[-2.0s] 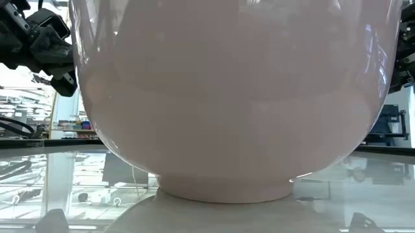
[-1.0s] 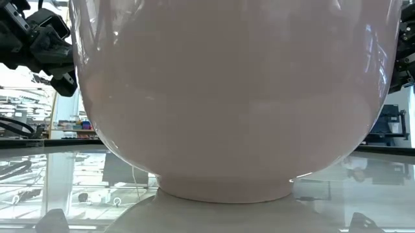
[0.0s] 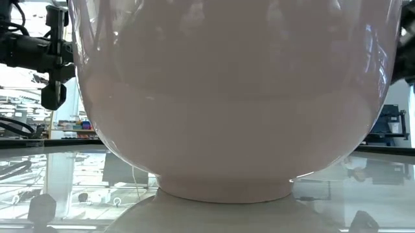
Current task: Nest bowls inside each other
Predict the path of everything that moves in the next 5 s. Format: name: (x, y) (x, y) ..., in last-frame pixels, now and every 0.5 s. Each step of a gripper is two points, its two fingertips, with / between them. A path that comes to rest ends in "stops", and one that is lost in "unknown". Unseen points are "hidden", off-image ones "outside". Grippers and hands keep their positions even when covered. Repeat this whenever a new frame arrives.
robot's left gripper: (106, 69)/(106, 69) (106, 70)/(106, 70) (104, 26)/(104, 25) outside (116, 1)/outside (116, 4)/outside (116, 4)/outside (116, 5)/(117, 1) (116, 6)/(117, 1) (116, 7)/(117, 3) (114, 12)/(115, 8)
robot's right gripper: (331, 77)/(329, 81) (317, 61)/(317, 65) (320, 14)/(318, 19) outside (214, 66)/(215, 67) (210, 95)/(214, 97) (216, 119)/(219, 120) (209, 141)/(212, 141) (198, 113)/(198, 114) (195, 27)/(195, 28) outside

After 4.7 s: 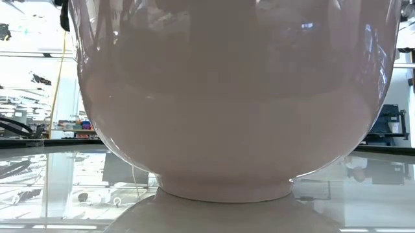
pink notched bowl: (235, 87) (235, 87) (253, 91) (250, 106) (243, 107) (239, 104) stops
translucent peach bowl: hidden hidden (256, 36) (249, 57) (239, 84) (237, 57) (237, 63) (237, 72) stops
robot's left gripper: (116, 8)/(116, 3) (113, 14)/(115, 10) stops
robot's right gripper: (201, 0)/(200, 2) outside outside (214, 102)/(216, 104) (195, 84)/(212, 111) outside/(177, 41) outside/(193, 34) (226, 15)/(240, 29) (285, 86)/(295, 88) (295, 104)/(301, 106) (295, 129)/(300, 131)

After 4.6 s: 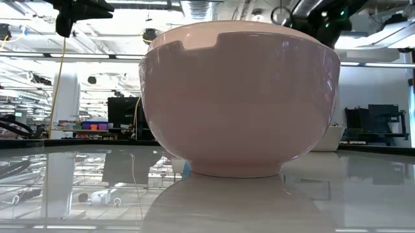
translucent peach bowl: (237, 74) (237, 74) (237, 74) (237, 74) (237, 74) (242, 74) (248, 74) (245, 74) stops
off-white bowl: (319, 138) (319, 138) hidden hidden (237, 10) (243, 20) (250, 34) (247, 54) (246, 65) stops
robot's left gripper: (114, 15)/(115, 11) (114, 15)/(115, 11) (114, 14)/(115, 10) (113, 14)/(115, 10) (113, 15)/(115, 11) (115, 17)/(116, 13) (115, 17)/(117, 13) (110, 35)/(110, 30) (47, 58)/(43, 51) outside outside
robot's right gripper: (296, 110)/(302, 113) (296, 137)/(300, 138) (288, 137)/(288, 137) (255, 44)/(255, 45) outside outside (257, 45)/(256, 47) outside/(207, 31) outside outside/(235, 3) (252, 24)/(259, 31)

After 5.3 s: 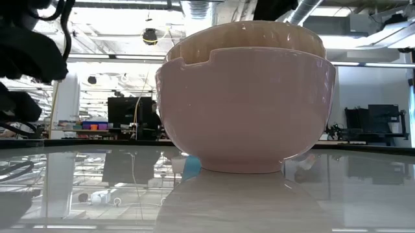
translucent peach bowl: (245, 73) (245, 73) (245, 73) (245, 73) (245, 73) (245, 74) (245, 78) (244, 81) stops
off-white bowl: (246, 65) (246, 65) (246, 65) (246, 65) (246, 65) (246, 66) (245, 70) (245, 74) (244, 78) stops
brown wooden bowl: hidden hidden (149, 5) (210, 19) (233, 34) hidden hidden hidden hidden hidden hidden
robot's left gripper: outside outside (171, 17)/(171, 17) (214, 59)/(214, 59) (228, 88)/(229, 87) (245, 87)/(251, 76) (227, 99)/(233, 80) (221, 77)/(222, 56) (189, 99)/(180, 92) (187, 116)/(175, 114) (196, 125)/(187, 125)
robot's right gripper: (254, 30)/(261, 35) (262, 35)/(268, 39) (271, 39)/(276, 42) (279, 37)/(284, 40) (290, 20)/(296, 26) (298, 10)/(302, 17) (300, 3)/(303, 12) (303, 17)/(307, 24) (302, 17)/(307, 27) outside/(311, 10) outside/(315, 0)

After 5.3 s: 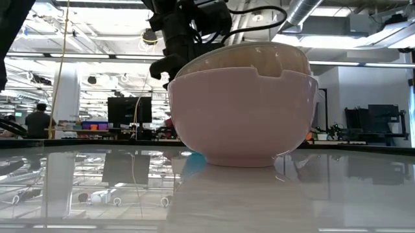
small blue bowl: (206, 142) hidden hidden (200, 141) hidden hidden (238, 41) (238, 46) (238, 54) hidden hidden
robot's left gripper: (206, 119)/(197, 119) (200, 131)/(191, 132) (206, 130)/(204, 130) (201, 132)/(201, 132) (219, 103)/(219, 103) (228, 62)/(228, 62) (234, 15)/(234, 15) (234, 39)/(234, 39) (263, 28)/(263, 17) (261, 25)/outside outside
robot's right gripper: outside/(317, 3) outside/(317, 3) outside/(317, 3) outside/(316, 2) outside/(317, 3) outside/(317, 3) outside/(318, 4) outside/(318, 4) outside/(319, 3) outside outside/(296, 2)

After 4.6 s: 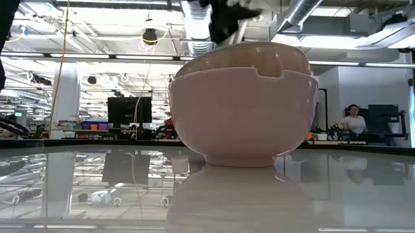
robot's left gripper: (257, 12)/outside outside outside outside outside outside (82, 24)/(81, 8) (89, 59)/(87, 43) (94, 85)/(94, 70) (101, 93)/(102, 80) (97, 93)/(95, 76)
robot's right gripper: outside outside/(288, 3) (266, 13)/(266, 13) (268, 40)/(268, 40) (274, 64)/(274, 64) outside (302, 33)/(302, 39) (322, 59)/(322, 65) (339, 78)/(338, 84) (339, 87)/(337, 93) (340, 96)/(338, 101)

